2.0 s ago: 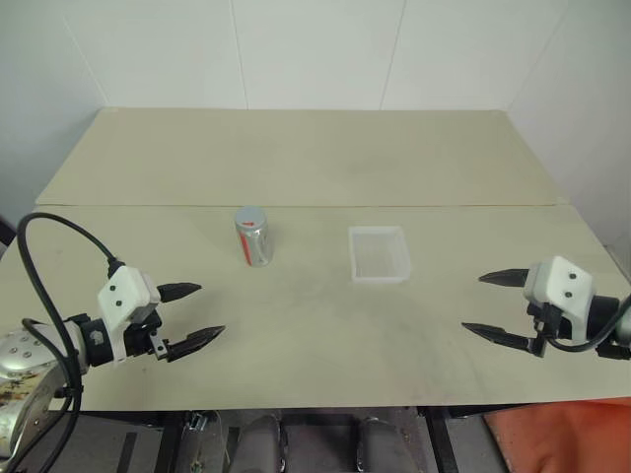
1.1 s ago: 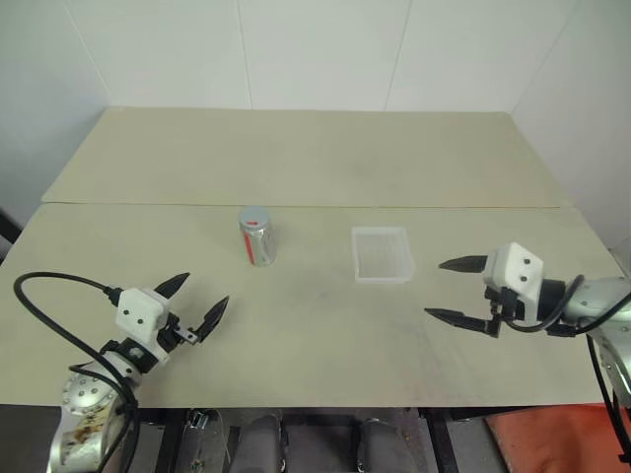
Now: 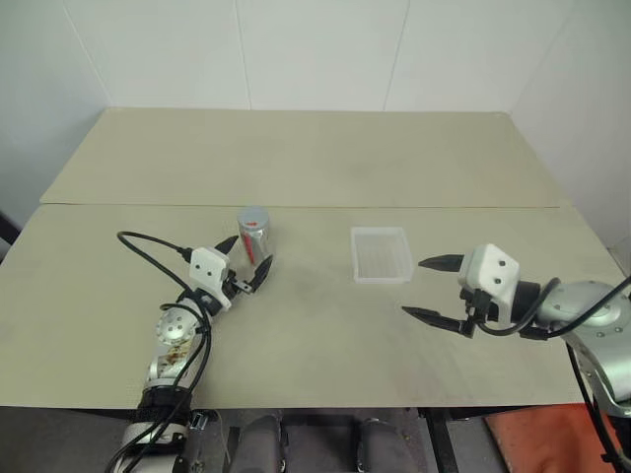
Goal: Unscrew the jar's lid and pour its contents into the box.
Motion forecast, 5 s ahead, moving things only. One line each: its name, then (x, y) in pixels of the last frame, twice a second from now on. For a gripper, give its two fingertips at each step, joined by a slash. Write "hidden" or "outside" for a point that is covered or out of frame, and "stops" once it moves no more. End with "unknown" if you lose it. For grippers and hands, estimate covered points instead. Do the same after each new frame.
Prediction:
silver jar with red stripe: (255, 239) (255, 239) (256, 239) (260, 234) (280, 230) (295, 234) (305, 234) (304, 234) (305, 245) (310, 254) (315, 255)
gray lid with red arrow: (252, 218) (252, 218) (253, 219) (256, 212) (278, 207) (294, 212) (304, 211) (304, 210) (305, 220) (310, 229) (317, 231)
left gripper: (240, 235)/(273, 254) (247, 228)/(280, 246) (251, 231)/(273, 240) (254, 226)/(278, 236) (275, 225)/(299, 236) (290, 229)/(312, 244) (299, 229)/(321, 246) (299, 229)/(320, 246) (301, 236)/(322, 257) (307, 244)/(329, 266) (312, 244)/(334, 269)
right gripper: (417, 264)/(401, 307) (417, 263)/(401, 307) (419, 264)/(401, 307) (411, 242)/(389, 286) (348, 203)/(319, 241) (323, 190)/(292, 230) (305, 186)/(270, 218) (302, 189)/(276, 214) (297, 200)/(280, 230) (294, 210)/(289, 246) (294, 214)/(304, 252)

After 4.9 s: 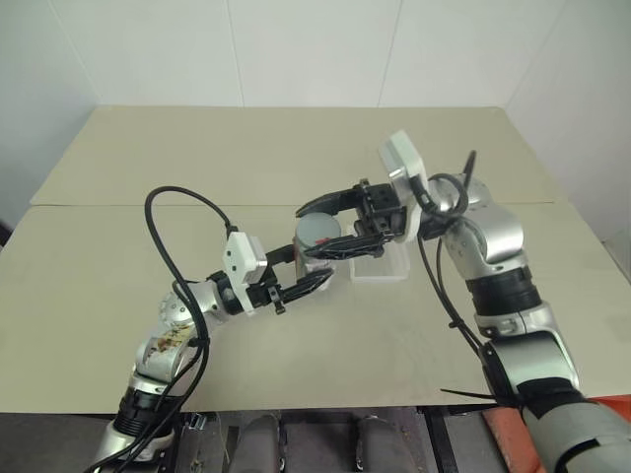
silver jar with red stripe: (315, 255) (314, 255) (321, 257) (323, 254) (324, 251) (324, 249) (324, 249) (327, 255) (329, 259) (325, 259) (321, 259)
gray lid with red arrow: (317, 231) (317, 231) (323, 234) (325, 231) (326, 227) (326, 226) (325, 227) (328, 233) (330, 237) (326, 237) (322, 236)
left gripper: (313, 244)/(334, 269) (312, 244)/(333, 268) (318, 248)/(341, 272) (318, 246)/(341, 269) (318, 243)/(341, 266) (318, 241)/(341, 264) (318, 241)/(341, 264) (323, 246)/(345, 269) (325, 249)/(347, 273) (322, 250)/(344, 273) (319, 250)/(342, 272)
right gripper: (295, 214)/(304, 252) (291, 217)/(306, 253) (295, 202)/(315, 253) (308, 199)/(310, 247) (322, 197)/(304, 240) (329, 197)/(300, 238) (324, 203)/(300, 238) (322, 212)/(306, 247) (317, 218)/(315, 256) (308, 221)/(318, 258) (301, 223)/(318, 259)

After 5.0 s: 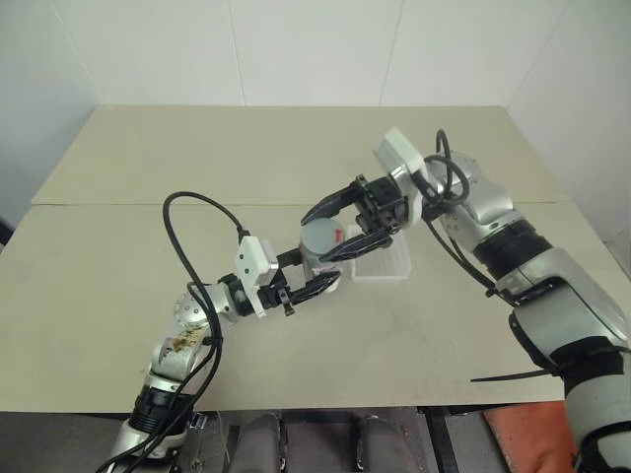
right gripper: (301, 223)/(318, 259) (301, 210)/(324, 259) (349, 216)/(364, 274) (328, 200)/(317, 259) (318, 197)/(305, 251) (316, 197)/(303, 249) (327, 201)/(312, 252) (341, 206)/(326, 255) (350, 213)/(338, 264) (323, 210)/(311, 263) (313, 204)/(299, 254)

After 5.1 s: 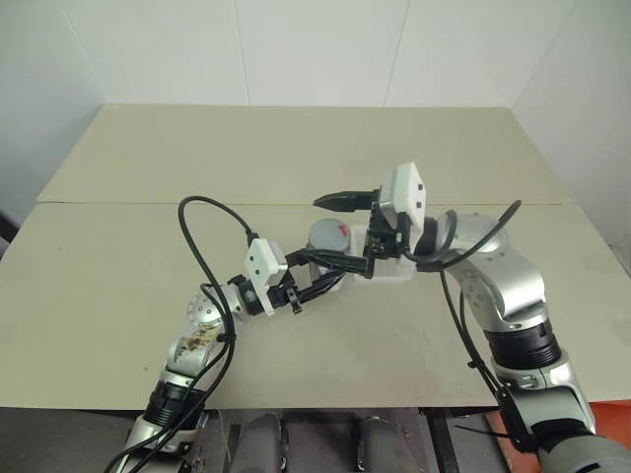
right gripper: (313, 203)/(298, 252) (319, 204)/(306, 254) (332, 207)/(318, 256) (353, 210)/(336, 256) (348, 213)/(334, 263) (317, 209)/(304, 262) (314, 202)/(300, 251) (324, 207)/(311, 256) (335, 208)/(322, 257) (347, 209)/(332, 257) (358, 216)/(344, 263)

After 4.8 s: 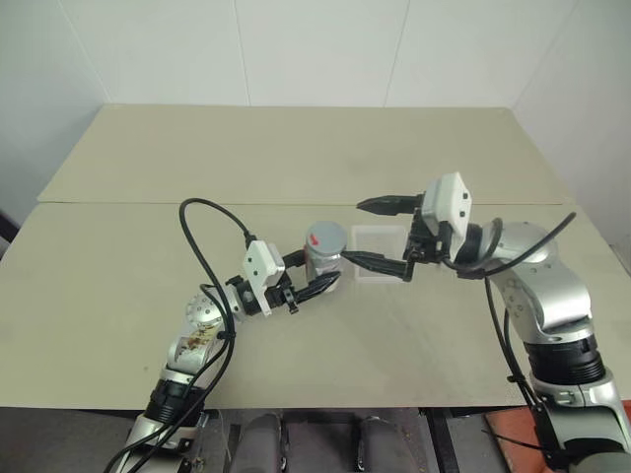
silver jar with red stripe: (324, 259) (327, 261) (328, 261) (328, 261) (328, 261) (328, 261) (329, 262) (326, 261) (322, 256) (317, 250) (315, 239)
gray lid with red arrow: (326, 238) (329, 241) (330, 241) (330, 240) (330, 241) (330, 241) (331, 232) (398, 230) (454, 271) (461, 305) (460, 306)
left gripper: (319, 250)/(341, 272) (321, 252)/(343, 275) (322, 252)/(344, 275) (322, 252)/(345, 274) (322, 252)/(345, 274) (322, 252)/(344, 274) (324, 254)/(345, 277) (321, 253)/(342, 277) (317, 248)/(337, 270) (313, 242)/(332, 263) (311, 232)/(329, 251)
right gripper: (356, 206)/(340, 253) (360, 231)/(350, 279) (337, 213)/(326, 263) (325, 218)/(317, 259) (326, 220)/(317, 261) (325, 221)/(317, 260) (326, 214)/(319, 250) (396, 215)/(382, 241) (455, 261)/(436, 275) (472, 298)/(441, 314) (475, 255)/(446, 286)

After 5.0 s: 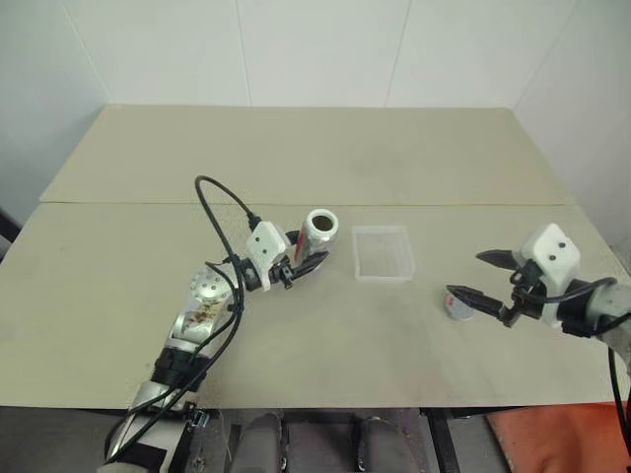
silver jar with red stripe: (315, 239) (345, 195) (359, 198) (374, 201) (372, 180) (360, 183) (381, 200) (383, 191) (361, 195) (321, 224) (310, 232)
left gripper: (311, 232)/(329, 251) (340, 183)/(350, 199) (358, 189)/(370, 195) (376, 195)/(389, 190) (365, 177)/(380, 188) (355, 169)/(367, 187) (382, 191)/(395, 190) (384, 175)/(390, 186) (360, 179)/(366, 197) (315, 222)/(336, 230) (298, 230)/(325, 241)
right gripper: (475, 255)/(446, 286) (458, 254)/(429, 286) (465, 256)/(433, 285) (472, 257)/(437, 285) (470, 261)/(435, 289) (469, 258)/(435, 287) (465, 264)/(432, 292) (467, 267)/(433, 294) (464, 266)/(430, 294) (454, 266)/(422, 293) (452, 268)/(421, 295)

